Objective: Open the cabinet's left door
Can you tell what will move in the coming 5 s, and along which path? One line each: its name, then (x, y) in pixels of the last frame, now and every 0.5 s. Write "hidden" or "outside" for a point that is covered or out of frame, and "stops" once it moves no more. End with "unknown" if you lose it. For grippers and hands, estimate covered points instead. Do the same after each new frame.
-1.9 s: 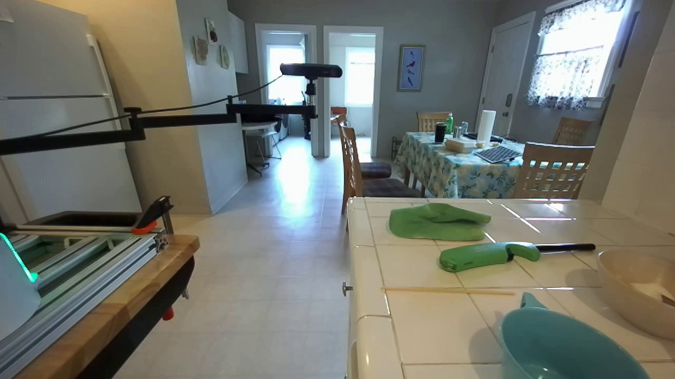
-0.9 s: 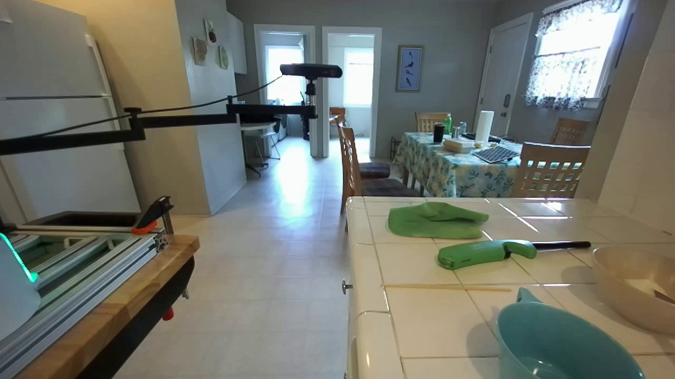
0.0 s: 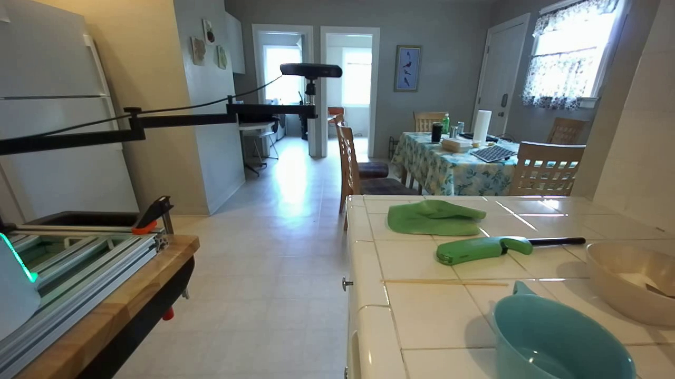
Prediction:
cream cabinet door: hidden hidden hidden hidden hidden hidden (456, 3) (456, 3) (452, 3) (439, 3) (419, 2)

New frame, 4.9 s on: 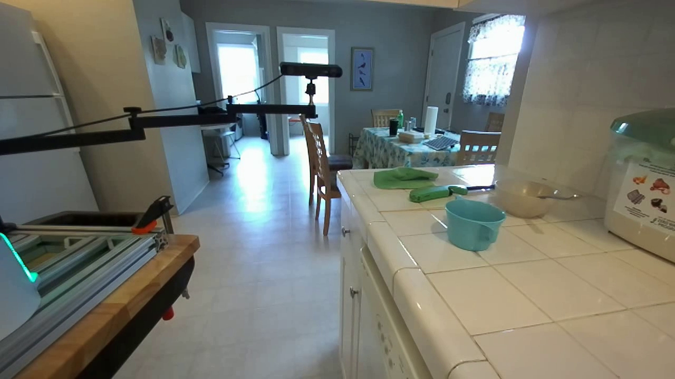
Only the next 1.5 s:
cream cabinet door: (420, 2) (414, 2) (408, 2) (403, 2)

